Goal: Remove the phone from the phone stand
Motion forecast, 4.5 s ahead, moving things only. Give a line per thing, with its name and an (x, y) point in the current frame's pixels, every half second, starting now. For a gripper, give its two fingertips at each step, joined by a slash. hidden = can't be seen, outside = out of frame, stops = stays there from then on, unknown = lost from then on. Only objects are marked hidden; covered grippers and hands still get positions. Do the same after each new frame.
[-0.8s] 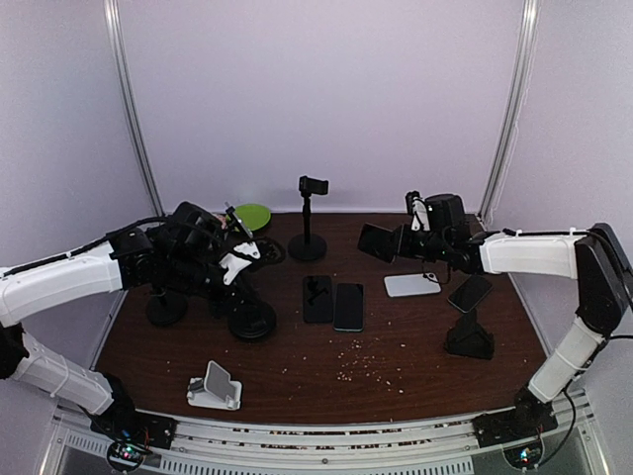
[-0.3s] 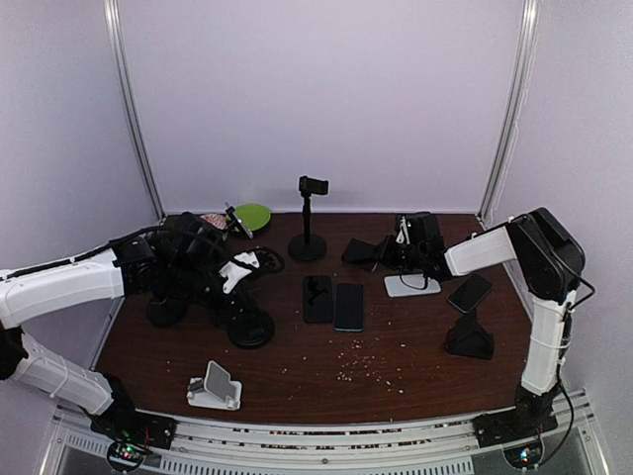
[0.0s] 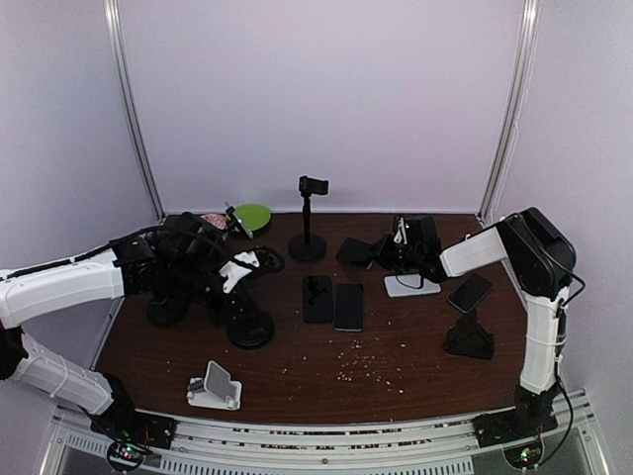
robot's left gripper: (255, 305)/(259, 313) (254, 293)/(262, 310) (251, 288)/(263, 312) (246, 276)/(264, 311) (236, 257)/(259, 291) (195, 220)/(226, 248) (179, 218)/(214, 244) (171, 212)/(207, 236) stops
robot's right gripper: (368, 250)/(370, 252) (366, 250)/(372, 256) (370, 252)/(382, 263) (376, 244)/(391, 255) (398, 212)/(422, 221) (452, 212)/(483, 218) (478, 248)/(512, 254) (478, 252)/(512, 256) (476, 249)/(511, 253) (476, 248)/(510, 251)

